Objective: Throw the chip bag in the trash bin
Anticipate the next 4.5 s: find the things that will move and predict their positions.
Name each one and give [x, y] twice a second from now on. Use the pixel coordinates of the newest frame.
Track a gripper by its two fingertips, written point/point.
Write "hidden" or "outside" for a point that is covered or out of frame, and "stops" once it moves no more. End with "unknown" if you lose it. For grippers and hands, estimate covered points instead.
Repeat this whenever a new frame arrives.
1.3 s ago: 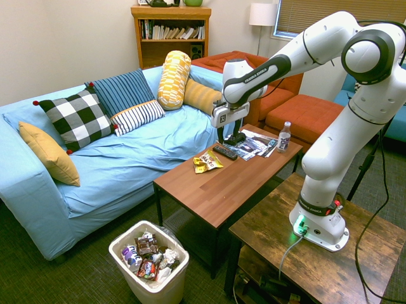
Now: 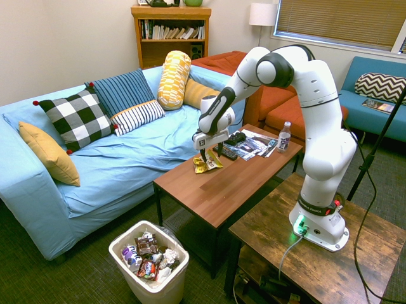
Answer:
yellow chip bag: [207, 162] [207, 162] [207, 162] [208, 162] [208, 161] [207, 161] [206, 159] [196, 166] [175, 195] [163, 217]
robot gripper: [205, 162]/[219, 157] [204, 165]/[218, 160] [202, 168]/[216, 162] [202, 167]/[214, 161] [204, 166]/[212, 162] [207, 165]/[211, 162] [208, 162]/[210, 161] [200, 169]/[202, 168] [180, 197]/[182, 195] [167, 217]/[170, 215]

